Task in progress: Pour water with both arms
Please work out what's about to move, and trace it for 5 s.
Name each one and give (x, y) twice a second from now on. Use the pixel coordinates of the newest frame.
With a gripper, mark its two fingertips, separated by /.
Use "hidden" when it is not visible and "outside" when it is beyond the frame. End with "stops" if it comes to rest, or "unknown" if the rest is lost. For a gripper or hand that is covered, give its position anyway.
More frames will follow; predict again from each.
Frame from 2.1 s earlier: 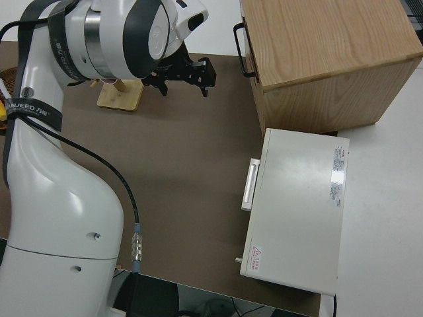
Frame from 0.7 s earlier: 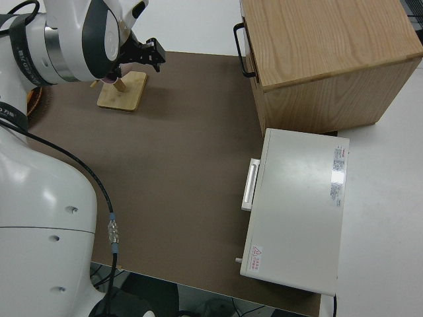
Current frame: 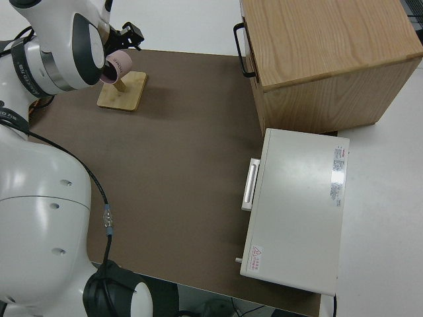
right gripper: (101, 58)/(140, 50) (95, 61)/(129, 51) (89, 63)/(118, 51) (93, 66)/(120, 53) (98, 69)/(122, 55) (102, 70)/(123, 57) (106, 67)/(121, 58) (108, 66)/(121, 59) (110, 64)/(120, 59) (112, 63)/(120, 59) (114, 61)/(123, 56)

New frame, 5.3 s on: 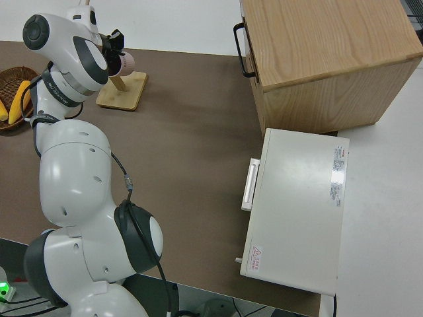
pink mug: (118, 64) (122, 64) (127, 64) (137, 70) (148, 75) (148, 83) (106, 98) (64, 113) (40, 122) (35, 128) (39, 132)
right gripper: (115, 59)/(124, 55) (119, 59)/(129, 55) (124, 59)/(134, 56) (136, 65)/(146, 61) (147, 70)/(158, 67) (148, 78)/(159, 76) (107, 95)/(117, 97) (66, 113)/(74, 118) (41, 124)/(48, 129) (36, 130)/(42, 136) (41, 135)/(47, 141)

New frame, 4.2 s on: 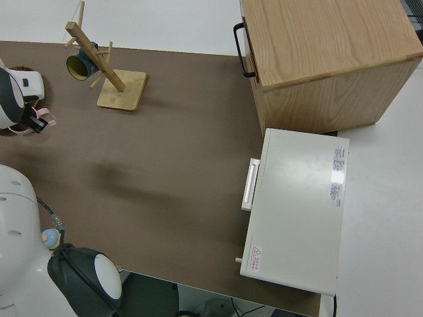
pink mug: (32, 125) (37, 130) (41, 134) (43, 137) (42, 138) (42, 138) (42, 138) (42, 138) (42, 138) (42, 138) hidden
right gripper: (32, 127)/(39, 133) (38, 132)/(44, 138) (43, 137)/(49, 143) (45, 139)/(54, 147) (41, 135)/(58, 146) (36, 129)/(60, 142) (38, 117)/(66, 128) (82, 105)/(112, 105) (135, 102)/(168, 97) (165, 99)/(201, 92) (169, 95)/(207, 90)

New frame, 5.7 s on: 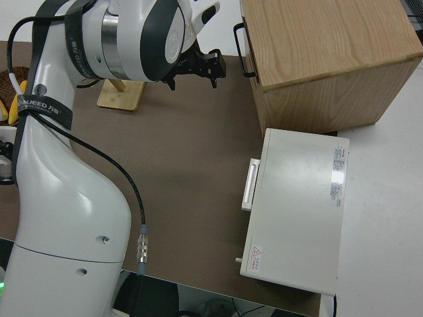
right gripper: (173, 90)/(215, 88) (165, 90)/(206, 87) (157, 90)/(198, 87) stops

